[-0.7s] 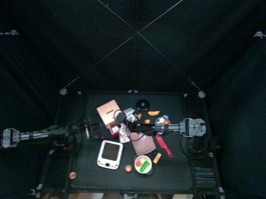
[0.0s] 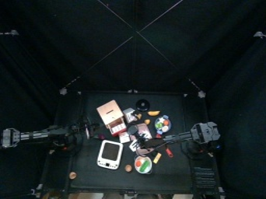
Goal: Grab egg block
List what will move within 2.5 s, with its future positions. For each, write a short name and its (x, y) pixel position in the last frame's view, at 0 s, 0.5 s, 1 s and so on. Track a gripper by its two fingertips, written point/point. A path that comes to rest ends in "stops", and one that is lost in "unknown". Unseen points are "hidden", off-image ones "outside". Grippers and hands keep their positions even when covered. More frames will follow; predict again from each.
robot's right gripper: (129, 144)/(135, 138) (141, 149)/(148, 145) (150, 157)/(157, 155) (153, 159)/(161, 159) stops

